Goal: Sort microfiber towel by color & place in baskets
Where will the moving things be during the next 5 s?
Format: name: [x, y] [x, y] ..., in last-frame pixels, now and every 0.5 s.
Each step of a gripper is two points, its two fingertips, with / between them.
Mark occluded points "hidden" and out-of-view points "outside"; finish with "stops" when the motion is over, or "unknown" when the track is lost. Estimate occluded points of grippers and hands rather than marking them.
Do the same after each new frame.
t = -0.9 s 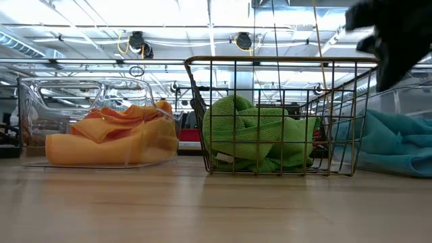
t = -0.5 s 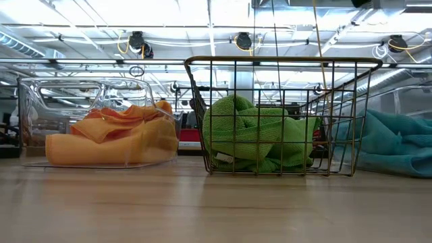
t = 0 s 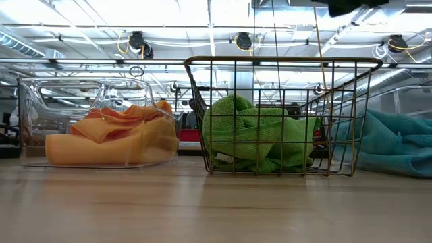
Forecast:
robot's left gripper: outside outside [173, 13]/[173, 12] [149, 39]/[149, 39] [129, 41]/[129, 41] [112, 31]/[112, 31] [104, 37]/[103, 37] [96, 40]/[95, 40] [96, 37]/[96, 37] [93, 34]/[93, 34] [95, 38]/[94, 38]
robot's right gripper: outside [308, 41]/[308, 41] [325, 61]/[325, 61] [342, 70]/[342, 70] [347, 68]/[347, 68] [348, 73]/[348, 73] [349, 67]/[349, 67] [360, 58]/[360, 58] [366, 45]/[366, 45] [369, 44]/[369, 44] [365, 43]/[365, 43]

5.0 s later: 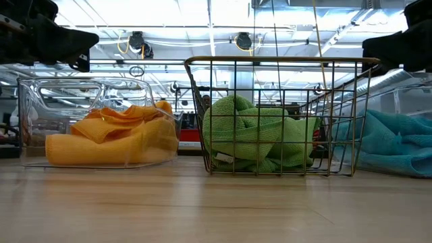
robot's left gripper: [95, 38]/[94, 38] [96, 37]/[96, 37] [96, 39]/[96, 39] [95, 38]/[94, 38] [102, 51]/[101, 51] stops
robot's right gripper: [365, 43]/[365, 43] [355, 45]/[355, 45] [352, 55]/[352, 55] [349, 57]/[349, 57] stops

